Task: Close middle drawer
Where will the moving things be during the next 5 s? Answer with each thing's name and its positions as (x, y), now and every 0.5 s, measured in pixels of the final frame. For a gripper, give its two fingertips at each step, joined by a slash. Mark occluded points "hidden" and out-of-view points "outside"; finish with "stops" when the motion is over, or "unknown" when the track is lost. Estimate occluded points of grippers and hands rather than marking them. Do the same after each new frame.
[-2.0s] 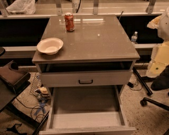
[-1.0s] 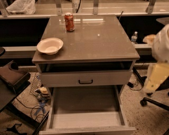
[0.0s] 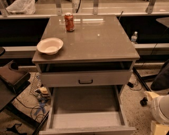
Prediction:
grey drawer with black handle: (86, 111) (86, 111) (86, 111) (86, 111) (86, 111) (86, 111) (86, 111) (86, 111) (86, 109) (86, 104) (86, 100)
robot gripper: (144, 93)/(146, 91) (141, 102)/(142, 101) (137, 112)/(139, 110) (134, 124)/(135, 123) outside outside outside (113, 134)/(114, 134) (111, 134)/(112, 133) (108, 131)/(108, 130) (105, 129)/(105, 127)

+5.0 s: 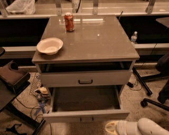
grey drawer with black handle: (86, 100) (86, 95) (86, 86) stops
robot gripper: (105, 129)/(105, 127) (101, 119)/(101, 117) (98, 115)/(98, 114) (98, 111)/(98, 109) (98, 104)/(98, 103) (98, 102)/(98, 100) (98, 99)/(98, 98) (100, 100)/(100, 98) (110, 103)/(110, 100) (123, 106)/(123, 103) (137, 108)/(137, 105)

